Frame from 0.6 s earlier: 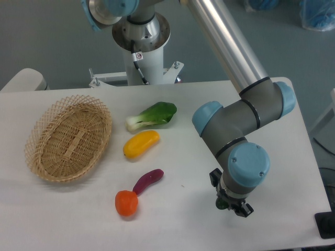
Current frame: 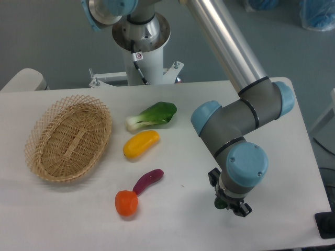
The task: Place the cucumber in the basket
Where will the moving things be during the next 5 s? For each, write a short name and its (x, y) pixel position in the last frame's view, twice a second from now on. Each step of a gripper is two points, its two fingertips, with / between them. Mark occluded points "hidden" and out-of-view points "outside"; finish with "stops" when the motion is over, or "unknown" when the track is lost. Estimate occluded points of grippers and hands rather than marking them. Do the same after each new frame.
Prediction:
dark green cucumber: (225, 185) (191, 166) (157, 147) (122, 132) (89, 130) (74, 137) (73, 143) stops
gripper: (228, 204)/(224, 200) (205, 190)/(203, 186) (153, 160)/(151, 157) (111, 144)/(109, 140) (74, 145)/(72, 141) (59, 150)/(55, 142) (64, 159)/(51, 135) (91, 170)/(77, 147) (153, 186)/(135, 163) (195, 206)/(176, 181) unknown

